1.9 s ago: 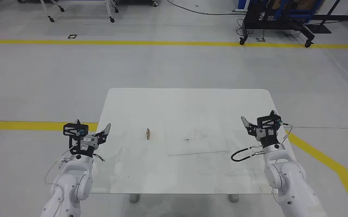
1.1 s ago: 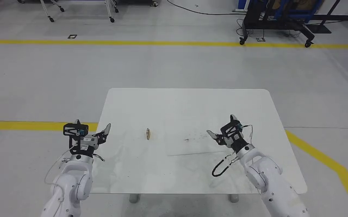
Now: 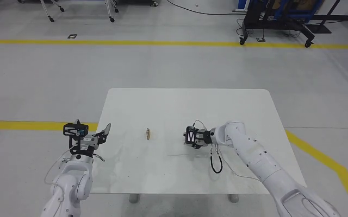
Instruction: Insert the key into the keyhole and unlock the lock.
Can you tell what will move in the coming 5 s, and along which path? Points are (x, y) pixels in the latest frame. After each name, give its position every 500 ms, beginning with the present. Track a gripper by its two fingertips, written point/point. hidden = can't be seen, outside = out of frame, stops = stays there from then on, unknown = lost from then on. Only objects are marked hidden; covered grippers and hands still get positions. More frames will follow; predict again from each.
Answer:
robot's left gripper: (79, 121)/(113, 125) (79, 121)/(113, 125) (79, 121)/(114, 125) (79, 121)/(114, 125) (109, 112)/(141, 128) (149, 118)/(171, 144) (162, 117)/(178, 141) (160, 119)/(175, 142) (161, 114)/(177, 138) (161, 114)/(177, 138) (152, 104)/(174, 126)
robot's right gripper: (184, 146)/(185, 135) (185, 139)/(185, 139) (185, 135)/(185, 135) (187, 136)/(187, 136) (187, 136)/(187, 136) (187, 136)/(187, 136) (187, 136)/(187, 136) (187, 136)/(187, 136) (187, 136)/(187, 136) (194, 121)/(194, 121) (195, 120)/(195, 120)

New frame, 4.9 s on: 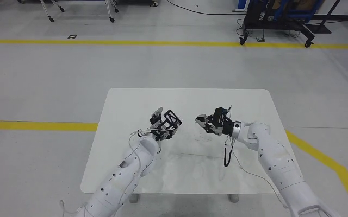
small silver key: (196, 121) (195, 116) (192, 114) (189, 114) (188, 114) (186, 115) (185, 116) (184, 116) (185, 120) (186, 126) (186, 130)
robot's left gripper: (158, 108)/(178, 131) (154, 106)/(162, 126) (174, 110)/(170, 120) (180, 116)/(179, 127) (186, 116)/(187, 122) (186, 116)/(186, 118) (185, 117)/(185, 117) (181, 115)/(181, 116) (180, 115)/(180, 116) (183, 126)/(183, 126) (183, 128)/(183, 129)
robot's right gripper: (195, 120)/(195, 120) (198, 113)/(198, 113) (193, 110)/(193, 110) (191, 110)/(191, 110) (190, 110)/(190, 110) (188, 111)/(188, 111) (185, 114)/(185, 114) (186, 114)/(186, 114) (187, 119)/(187, 114) (192, 132)/(192, 122) (189, 134)/(188, 128)

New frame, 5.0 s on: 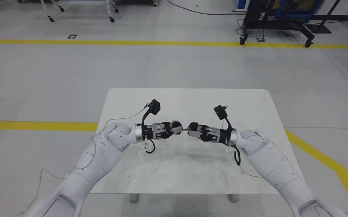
small silver key: (186, 130) (187, 131) (189, 125) (191, 122) (191, 122) (191, 122) (191, 122) (191, 122) (191, 122) (191, 118) (193, 109)
brass padlock: hidden hidden hidden (148, 134) (148, 134) (148, 133) (149, 133) (152, 130) (157, 122) (167, 123) (171, 118)
robot's left gripper: (183, 128)/(183, 129) (184, 130)/(184, 130) (180, 124)/(182, 129) (144, 113)/(156, 134) (137, 125)/(157, 142) (145, 127)/(155, 135) (150, 131)/(150, 132) (150, 131)/(151, 131) (157, 116)/(157, 117) (161, 119)/(162, 120) (169, 114)/(169, 113)
robot's right gripper: (189, 134)/(188, 128) (186, 133)/(186, 133) (186, 132)/(186, 132) (191, 125)/(191, 124) (191, 125)/(191, 124) (191, 125)/(191, 124) (191, 125)/(191, 124) (191, 125)/(191, 124) (191, 125)/(191, 124) (191, 125)/(191, 124) (193, 110)/(193, 110)

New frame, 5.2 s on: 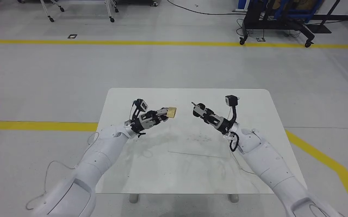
small silver key: (194, 105) (191, 104) (184, 108) (185, 110) (186, 113) (188, 116) (191, 117) stops
brass padlock: (170, 112) (175, 119) (178, 123) (177, 120) (177, 118) (177, 117) (180, 113) stops
robot's left gripper: (168, 110)/(168, 110) (172, 116)/(172, 116) (176, 120)/(176, 120) (175, 116)/(175, 115) (177, 114)/(177, 114) (180, 112)/(180, 112) (182, 109)/(182, 109) stops
robot's right gripper: (194, 107)/(194, 107) (191, 106)/(191, 106) (184, 110)/(184, 110) (186, 115)/(186, 115) (188, 114)/(188, 114) (187, 118)/(187, 118) (190, 119)/(190, 119) (191, 119)/(191, 119) (190, 121)/(190, 121) (187, 120)/(187, 120) (186, 120)/(186, 120)

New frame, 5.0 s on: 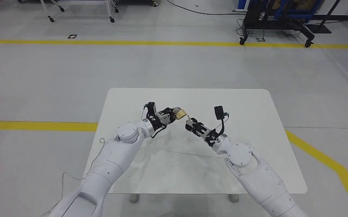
small silver key: (189, 118) (187, 128) (185, 126) (187, 125) (187, 124) (188, 125) (189, 125) (192, 124) (195, 123) stops
robot's left gripper: (181, 108)/(181, 108) (182, 111)/(182, 110) (183, 112)/(183, 111) (183, 112)/(183, 112) (184, 112)/(184, 112) (185, 113)/(185, 113) (186, 115)/(186, 114) (184, 112)/(184, 112) stops
robot's right gripper: (186, 120)/(186, 121) (185, 131)/(185, 131) (183, 129)/(183, 129) (184, 127)/(184, 127) (184, 126)/(184, 126) (185, 126)/(185, 126) (186, 127)/(186, 127) (190, 126)/(190, 126) stops

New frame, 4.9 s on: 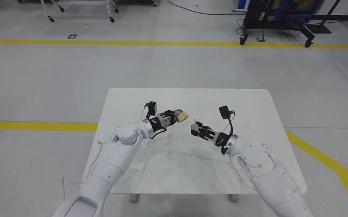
small silver key: (195, 123) (194, 131) (189, 138) (188, 135) (188, 133) (188, 132) (189, 131) (189, 131) stops
brass padlock: (182, 116) (181, 117) (183, 123) (183, 123) (183, 122) (184, 123) (185, 124) (185, 125) (184, 124) stops
robot's left gripper: (183, 111)/(183, 111) (182, 112)/(182, 112) (185, 119)/(185, 118) (186, 118)/(186, 118) (185, 118)/(185, 118) (186, 118)/(186, 118) (187, 120)/(187, 120) (188, 121)/(188, 121) (187, 120)/(187, 119) stops
robot's right gripper: (191, 126)/(191, 126) (191, 135)/(191, 135) (187, 142)/(187, 142) (185, 139)/(185, 139) (185, 136)/(185, 136) (186, 135)/(186, 135) (186, 135)/(186, 135) (186, 134)/(186, 134) (184, 129)/(190, 138) (186, 131)/(190, 140) (186, 132)/(186, 132)

